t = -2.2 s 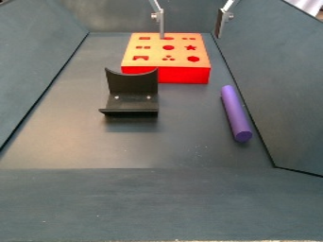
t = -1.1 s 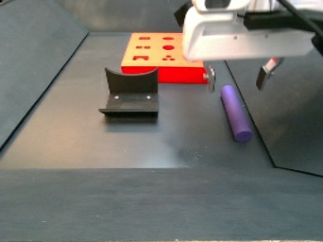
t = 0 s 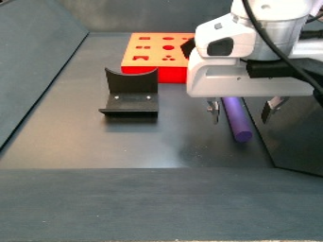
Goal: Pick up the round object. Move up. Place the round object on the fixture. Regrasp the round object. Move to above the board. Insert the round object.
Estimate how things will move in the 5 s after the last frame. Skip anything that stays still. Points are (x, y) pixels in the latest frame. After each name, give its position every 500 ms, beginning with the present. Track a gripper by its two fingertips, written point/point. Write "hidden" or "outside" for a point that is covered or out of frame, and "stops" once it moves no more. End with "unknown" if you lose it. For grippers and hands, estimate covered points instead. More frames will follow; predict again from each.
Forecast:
purple cylinder: (236, 113) (236, 113) (236, 113) (233, 113) (231, 113) (231, 111) (233, 106) (236, 101) (239, 89) (244, 73) (252, 49)
gripper: (217, 121)/(260, 121) (216, 127)/(257, 127) (214, 129)/(255, 130) (210, 128)/(250, 130) (220, 129)/(238, 130) (220, 129)/(239, 130) (221, 131)/(239, 132) (224, 119)/(244, 121) (227, 105)/(248, 107) (232, 90)/(254, 91) (240, 67)/(264, 69)

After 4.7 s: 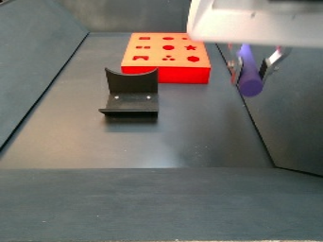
purple cylinder: (247, 66) (255, 37) (227, 15) (203, 3) (186, 3) (171, 8) (158, 10) (144, 11) (135, 11) hidden hidden
gripper: (235, 80)/(258, 82) (242, 55)/(267, 57) (211, 29)/(234, 31) (189, 15)/(211, 17) (171, 10)/(193, 12) (158, 27)/(178, 28) (147, 30)/(167, 30) (132, 31)/(153, 30) (121, 31)/(142, 31) (122, 56)/(141, 56) (123, 81)/(141, 81)

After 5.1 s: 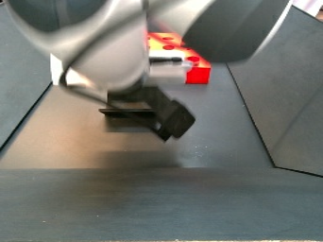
gripper: (123, 86)/(140, 86) (122, 96)/(138, 96) (109, 83)/(147, 83) (104, 59)/(145, 58) (99, 25)/(142, 23) outside outside outside outside outside outside

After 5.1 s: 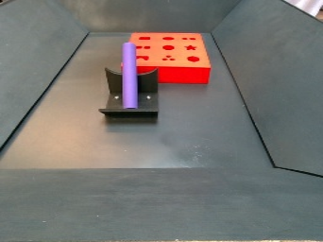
purple cylinder: (130, 75) (130, 75) (132, 75) (132, 66) (129, 40) (123, 11) hidden hidden hidden hidden (173, 1)
gripper: outside (110, 27)/(150, 23) (113, 54)/(149, 50) (122, 52)/(139, 51) (119, 19)/(138, 20) outside outside outside outside outside outside

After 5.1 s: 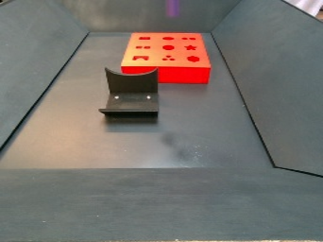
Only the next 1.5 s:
purple cylinder: (173, 1) (171, 13) (169, 21) (170, 24)
gripper: outside outside (161, 3)/(176, 4) (163, 2)/(177, 3)

